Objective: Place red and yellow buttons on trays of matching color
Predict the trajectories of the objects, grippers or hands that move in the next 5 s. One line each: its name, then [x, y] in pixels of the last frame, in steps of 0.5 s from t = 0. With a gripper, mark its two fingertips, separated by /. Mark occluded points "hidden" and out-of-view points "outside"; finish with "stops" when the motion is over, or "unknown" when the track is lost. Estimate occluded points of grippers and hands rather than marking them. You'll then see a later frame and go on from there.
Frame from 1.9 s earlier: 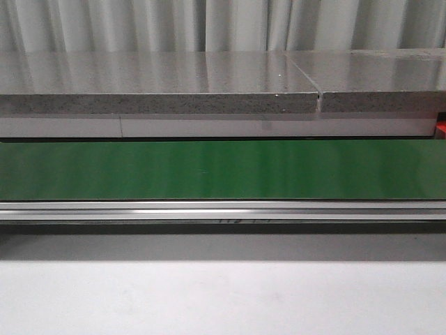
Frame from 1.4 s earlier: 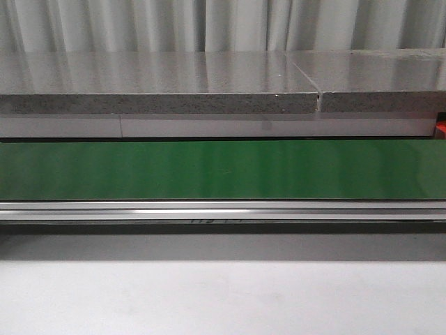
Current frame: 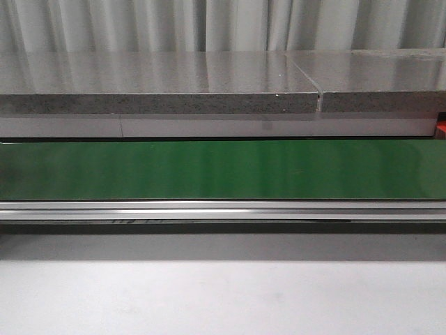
red push button: hidden [1, 155] [9, 142] [30, 142] [54, 142] [79, 141] [106, 141] [131, 141] [158, 141] [184, 141] [209, 140]

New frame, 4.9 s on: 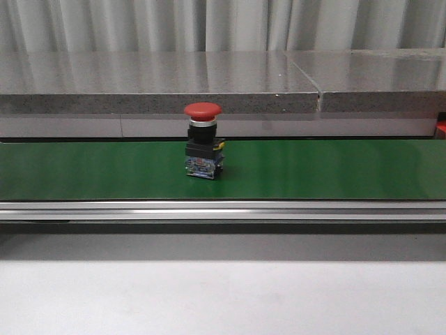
red push button: [204, 140] [230, 140] [256, 140] [284, 140] [312, 140] [341, 140] [367, 140] [394, 140] [420, 139] [440, 140] hidden
yellow push button: hidden hidden hidden hidden [4, 151] [16, 141] [38, 141] [61, 141] [84, 140] [112, 140] [139, 140]

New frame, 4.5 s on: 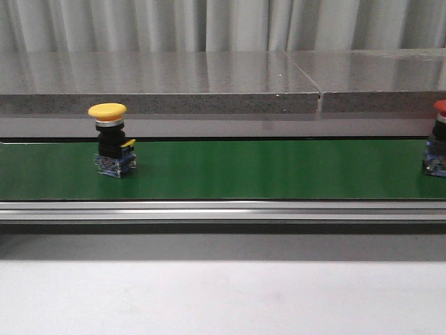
yellow push button: [112, 140] [139, 140] [167, 140] [193, 140] [218, 140] [243, 139] [268, 139] [294, 139] [321, 139] [351, 138] [376, 138]
robot's right gripper: outside outside outside outside outside outside outside outside [429, 96]/outside [354, 112]/[402, 110] [350, 133]/[380, 131]

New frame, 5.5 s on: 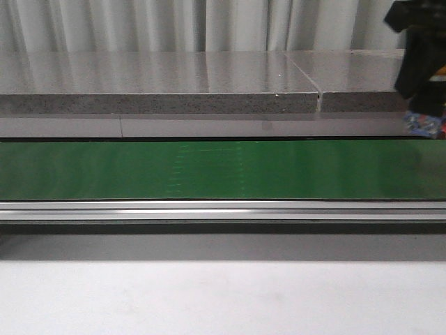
robot's right gripper: [408, 88]/[435, 89] outside outside outside outside outside outside outside stops

